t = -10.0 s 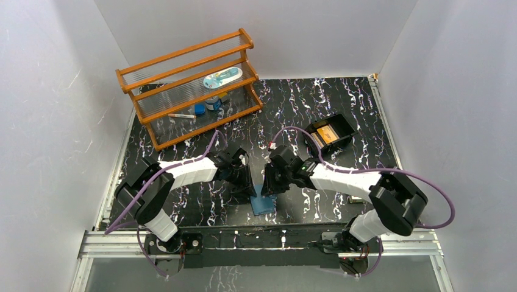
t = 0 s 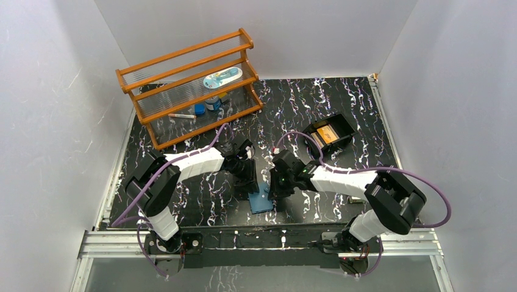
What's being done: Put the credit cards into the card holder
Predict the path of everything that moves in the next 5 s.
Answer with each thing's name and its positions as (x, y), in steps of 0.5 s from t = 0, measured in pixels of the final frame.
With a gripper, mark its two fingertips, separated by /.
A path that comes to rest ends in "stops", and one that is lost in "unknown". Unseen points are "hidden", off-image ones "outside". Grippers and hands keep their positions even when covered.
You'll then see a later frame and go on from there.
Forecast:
robot's right gripper: (269, 197)/(270, 197) (268, 193)/(273, 193) (267, 190)/(275, 192) (266, 194)/(272, 195) (265, 194)/(272, 194) (264, 193)/(270, 192) stops

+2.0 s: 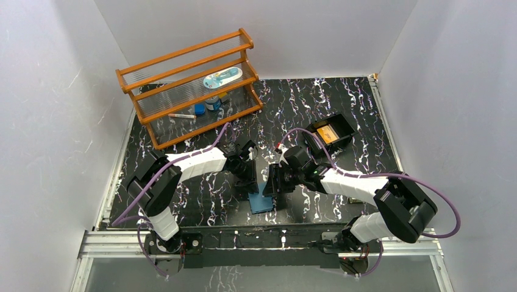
robot's left gripper: (253, 192)/(258, 191) (253, 192)/(258, 191) (253, 192)/(258, 191) (253, 192)/(258, 191) (253, 192)/(258, 191) (253, 192)/(258, 191) (253, 192)/(258, 191) (254, 192)/(258, 191) (252, 192)/(258, 191) (243, 198)/(249, 196) (247, 198)/(252, 196)

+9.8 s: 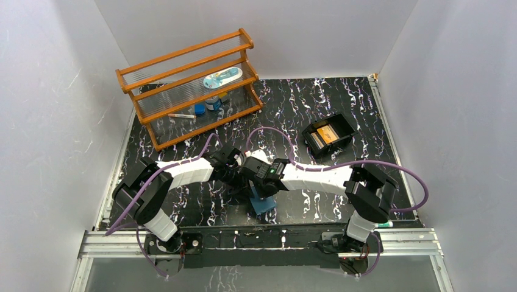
robot's right gripper: (264, 194)/(264, 194) (264, 195)/(264, 195) (264, 195)/(264, 195) (264, 195)/(264, 195) (262, 196)/(264, 195) (260, 198)/(264, 196) (257, 201)/(261, 199) (271, 189)/(274, 189) (267, 189)/(269, 189) (266, 192)/(269, 192) (265, 193)/(267, 193)

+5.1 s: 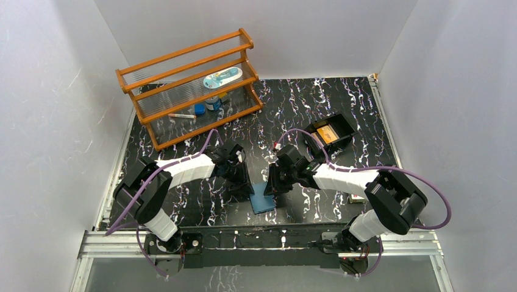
robot's left gripper: (249, 194)/(253, 192) (258, 188)/(263, 186) (260, 195)/(264, 193) stops

